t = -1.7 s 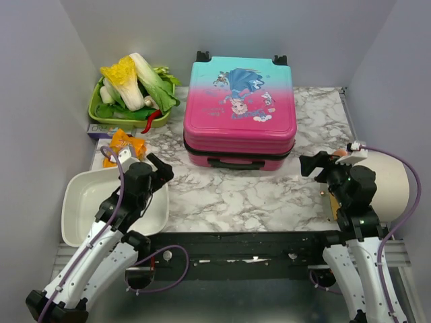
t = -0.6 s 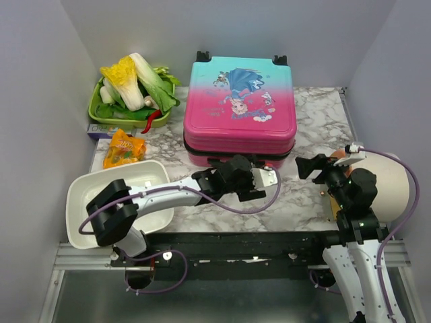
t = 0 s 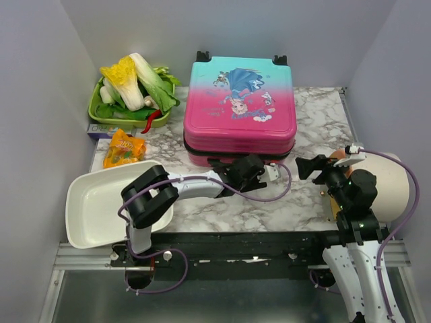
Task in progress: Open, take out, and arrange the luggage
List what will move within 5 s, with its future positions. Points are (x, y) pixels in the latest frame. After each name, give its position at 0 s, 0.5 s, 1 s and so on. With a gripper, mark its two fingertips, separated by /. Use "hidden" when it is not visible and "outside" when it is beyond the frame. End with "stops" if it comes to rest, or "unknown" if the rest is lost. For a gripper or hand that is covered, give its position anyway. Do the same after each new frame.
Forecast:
pink and teal suitcase: (240, 113) (241, 112) (237, 114) (224, 122) (218, 126) stops
robot's left gripper: (243, 163)/(248, 179) (248, 161)/(251, 172) (238, 172)/(238, 172) (210, 182)/(210, 182) (202, 183)/(202, 183) (198, 184)/(198, 184) (198, 184)/(198, 184) (198, 184)/(198, 184) (198, 183)/(198, 183) (201, 183)/(201, 183) (213, 189)/(213, 189)
robot's right gripper: (298, 157)/(319, 158) (299, 157)/(321, 158) (297, 156)/(319, 157) (273, 167)/(288, 158) (269, 178)/(279, 166) (265, 177)/(276, 168) (254, 184)/(261, 174) (251, 182)/(258, 172) (251, 179)/(251, 178) (253, 180)/(253, 180) (243, 189)/(243, 189)

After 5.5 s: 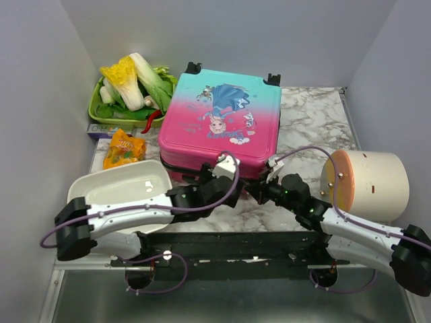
pink and teal suitcase: (221, 129) (221, 129) (221, 129) (233, 124) (246, 122) (254, 123) (255, 123) stops
robot's left gripper: (213, 179)/(235, 190) (158, 146)/(183, 140) (154, 128)/(174, 119) (177, 132)/(195, 128) (201, 141)/(218, 139) (213, 147)/(230, 145) (187, 120)/(208, 117) (181, 79)/(201, 73) (185, 82)/(203, 73) (187, 82)/(200, 73) (189, 84)/(198, 78)
robot's right gripper: (245, 186)/(245, 186) (247, 184)/(247, 184) (247, 184)/(247, 184) (266, 170)/(266, 170) (265, 170)/(265, 170) (239, 182)/(239, 182) (240, 181)/(240, 181) (244, 181)/(244, 181) (246, 181)/(246, 181) (247, 181)/(247, 181) (252, 181)/(252, 181)

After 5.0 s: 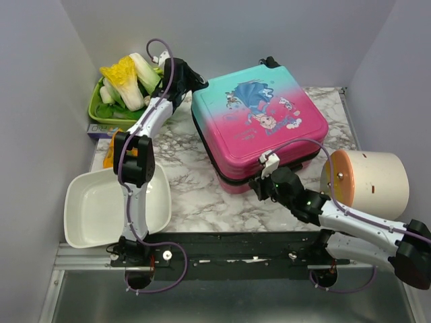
pink and teal suitcase: (257, 125) (247, 119) (244, 115) (245, 119) (246, 120) (246, 120) (247, 120) (248, 119) (247, 117) (249, 113) (253, 109)
robot's left gripper: (189, 84)/(198, 77) (170, 102)/(178, 94) (168, 111)/(175, 102) (168, 113)/(175, 104) (161, 133)/(180, 120) (217, 172)/(234, 177) (235, 161)/(254, 166) (242, 163)/(261, 167) (236, 160)/(256, 164) (169, 134)/(191, 128) (178, 120)/(197, 131)
robot's right gripper: (251, 181)/(251, 181) (273, 168)/(273, 168) (282, 155)/(282, 155) (279, 168)/(279, 168) (279, 168)/(279, 168) (279, 168)/(279, 168) (276, 175)/(276, 175) (263, 182)/(263, 182) (254, 176)/(254, 176) (259, 170)/(259, 170) (289, 154)/(289, 154)

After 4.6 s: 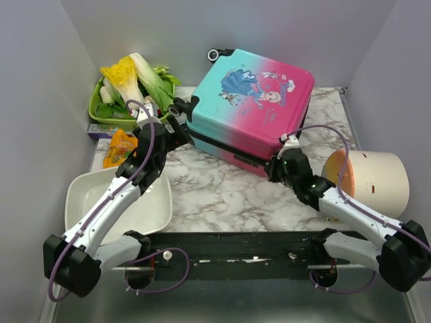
pink and teal suitcase: (249, 112) (254, 108) (258, 105) (258, 105) (258, 110) (260, 118) (262, 119) (263, 120) (263, 119) (264, 115) (265, 113)
robot's left gripper: (162, 136)/(184, 129) (184, 107)/(200, 122) (190, 104)/(195, 124) (203, 112)/(205, 128) (203, 122)/(204, 135) (210, 136)/(217, 148) (222, 145)/(232, 156) (231, 156)/(244, 162) (244, 162)/(259, 165) (244, 158)/(267, 169) (173, 109)/(196, 120)
robot's right gripper: (267, 166)/(267, 166) (290, 153)/(290, 153) (290, 153)/(290, 153) (289, 153)/(289, 153) (292, 159)/(292, 159) (282, 162)/(282, 162) (264, 168)/(264, 168) (245, 180)/(245, 180) (258, 181)/(258, 181) (278, 170)/(278, 170) (282, 167)/(282, 167)

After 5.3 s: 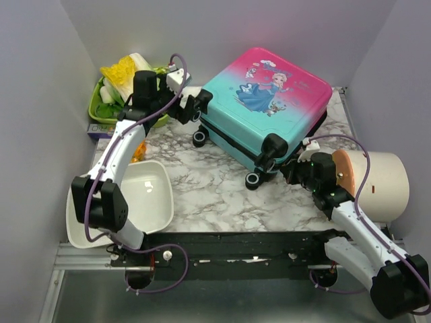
pink and teal suitcase: (265, 113) (265, 113) (263, 113) (248, 115) (247, 120) (247, 121) (247, 121) (247, 122) (249, 121) stops
robot's left gripper: (180, 97)/(196, 111) (189, 106)/(203, 119) (195, 113)/(203, 119) (189, 134)/(200, 137) (187, 144)/(200, 143) (183, 143)/(196, 143) (183, 147)/(197, 146) (185, 148)/(198, 147) (192, 154)/(205, 151) (197, 156)/(210, 153) (211, 162)/(224, 158)
robot's right gripper: (282, 167)/(282, 167) (282, 167)/(282, 167) (281, 167)/(281, 167) (286, 161)/(286, 161) (289, 166)/(289, 166) (284, 173)/(284, 173) (278, 175)/(278, 175) (268, 173)/(268, 173) (244, 168)/(244, 168) (221, 167)/(221, 167) (225, 165)/(225, 165)

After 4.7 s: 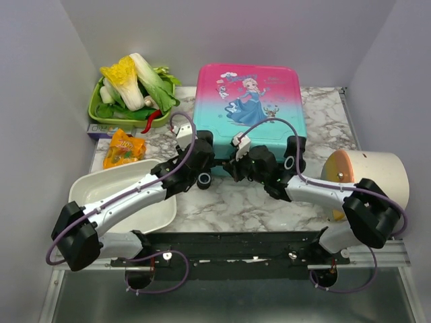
pink and teal suitcase: (249, 122) (253, 124) (256, 124) (257, 124) (257, 124) (257, 124) (257, 124) (258, 123) (259, 122) (260, 120) (262, 113)
robot's left gripper: (200, 158)/(213, 155) (222, 166)/(235, 163) (197, 144)/(221, 138) (173, 90)/(193, 83) (192, 78)/(207, 77) (199, 85)/(213, 84) (197, 87)/(211, 82) (196, 89)/(211, 84) (194, 92)/(209, 86) (188, 100)/(204, 94) (198, 131)/(214, 127)
robot's right gripper: (223, 165)/(223, 165) (235, 168)/(235, 168) (248, 173)/(248, 173) (253, 172)/(253, 172) (257, 172)/(257, 172) (244, 178)/(244, 178) (226, 179)/(226, 179) (219, 179)/(219, 179) (213, 178)/(213, 178) (258, 169)/(258, 169) (286, 150)/(286, 150)

